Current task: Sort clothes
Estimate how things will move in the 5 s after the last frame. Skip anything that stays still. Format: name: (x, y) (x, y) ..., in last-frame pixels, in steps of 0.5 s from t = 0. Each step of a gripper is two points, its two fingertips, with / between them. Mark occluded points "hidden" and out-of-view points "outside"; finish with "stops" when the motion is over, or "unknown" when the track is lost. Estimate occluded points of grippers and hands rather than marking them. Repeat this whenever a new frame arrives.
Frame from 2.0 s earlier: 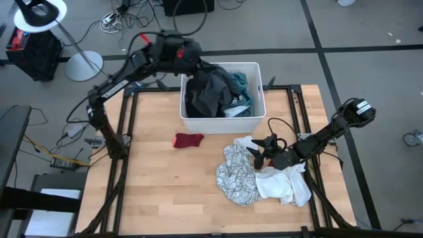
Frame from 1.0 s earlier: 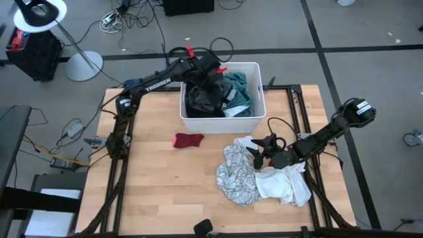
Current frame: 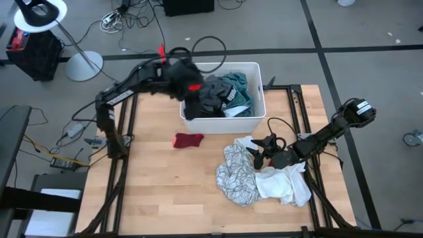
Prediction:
grey and white patterned garment: (238, 177) (238, 177) (238, 177) (238, 177) (238, 177) (238, 177) (236, 176) (225, 173) (221, 172) stops
robot's left gripper: (200, 94)/(202, 100) (192, 114)/(193, 120) (176, 141)/(176, 146) (173, 145)/(173, 150) (178, 154)/(177, 159) stops
robot's right gripper: (246, 148)/(251, 141) (246, 149)/(250, 142) (245, 151)/(249, 145) (228, 148)/(232, 139) (226, 157)/(229, 147) (241, 176)/(243, 166) (235, 183)/(237, 173) (216, 180)/(218, 171) (214, 174)/(217, 164) (233, 159)/(237, 150) (268, 155)/(275, 147)

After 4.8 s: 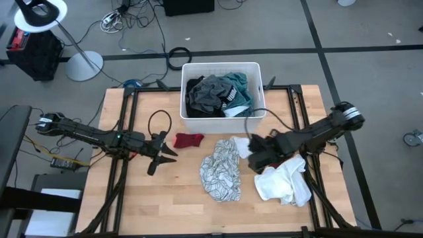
dark red sock: (276, 164) (273, 163) (270, 162) (268, 161) (248, 135) (228, 109) (208, 92) (195, 104) (192, 109) stops
robot's right gripper: (256, 154)/(262, 146) (276, 157)/(283, 151) (275, 160)/(277, 158) (257, 152)/(257, 152) (249, 132)/(249, 132) (238, 96)/(238, 96) (210, 76)/(210, 76) (195, 101)/(196, 100) (198, 100)/(202, 96) (197, 108)/(200, 101) (196, 140)/(198, 132)

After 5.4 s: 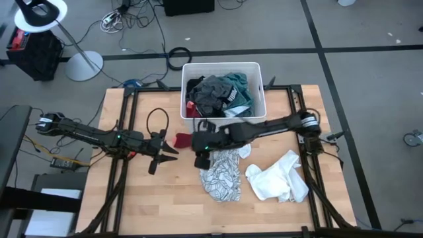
dark red sock: (188, 140) (187, 140) (186, 141) (190, 143) hidden (211, 106) (217, 102) (218, 104) (219, 106) stops
robot's left gripper: (179, 154)/(178, 159) (178, 153)/(177, 158) (177, 150)/(177, 155) (179, 149)/(178, 154) (180, 147)/(179, 152) (180, 146)/(180, 151) (180, 146)/(180, 151) (180, 146)/(179, 151) (180, 145)/(180, 150) (180, 145)/(180, 150) (183, 147)/(183, 153)
robot's right gripper: (193, 150)/(195, 142) (191, 149)/(193, 143) (191, 145)/(192, 141) (197, 149)/(197, 149) (200, 142)/(200, 142) (216, 96)/(216, 96) (223, 99)/(223, 99) (219, 107)/(220, 106) (220, 104)/(224, 99) (232, 102)/(236, 96) (257, 113)/(262, 109)

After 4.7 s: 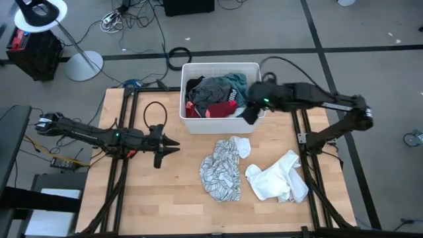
grey and white patterned garment: (221, 172) (221, 172) (221, 172) (221, 172) (221, 172) (222, 171) (221, 158) (219, 120) (224, 80) (220, 83) (219, 96)
robot's left gripper: (180, 145)/(180, 149) (187, 152)/(188, 157) (197, 159)/(197, 165) (208, 163)/(209, 167) (215, 166)/(216, 171) (218, 165)/(218, 165) (221, 141)/(221, 141) (223, 95)/(223, 95) (216, 30)/(216, 30) (229, 37)/(229, 37) (222, 77)/(222, 77)
robot's right gripper: (243, 102)/(247, 97) (261, 122)/(266, 118) (258, 137)/(261, 133) (260, 141)/(263, 137) (260, 142)/(263, 138) (262, 149)/(264, 145) stops

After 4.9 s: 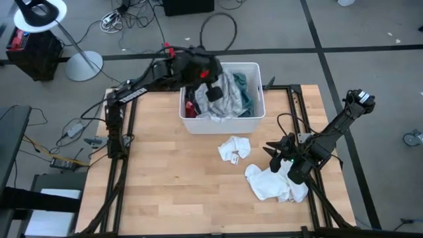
grey and white patterned garment: (219, 96) (220, 99) (222, 102) stops
robot's left gripper: (222, 70)/(222, 70) (217, 100)/(217, 100) (218, 107)/(218, 107) (221, 98)/(222, 99) (218, 93)/(221, 96) (211, 93)/(214, 97) (202, 118)/(203, 124) (192, 140)/(192, 146) (181, 142)/(181, 148) stops
robot's right gripper: (264, 147)/(267, 143) (264, 148)/(266, 144) (264, 147)/(266, 143) (264, 148)/(266, 144) (264, 148)/(266, 144) (264, 148)/(266, 144) (264, 149)/(266, 145) (258, 156)/(260, 152) (239, 154)/(242, 151) (236, 153)/(240, 149) (239, 153)/(243, 149)

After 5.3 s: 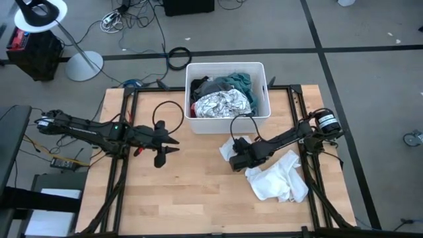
small white garment: (235, 149) (235, 152) (238, 132) (242, 105) (245, 96) (248, 98) (249, 102) stops
robot's left gripper: (179, 143)/(180, 149) (184, 148)/(184, 154) (197, 153)/(197, 159) stops
robot's right gripper: (244, 151)/(244, 151) (248, 150)/(248, 150) (245, 128)/(245, 127) (244, 88)/(244, 88) (250, 62)/(250, 62) (256, 81)/(256, 81) (246, 103)/(246, 103) (244, 103)/(249, 100) (250, 103)/(257, 98) (262, 137)/(268, 131) (273, 168)/(280, 163)

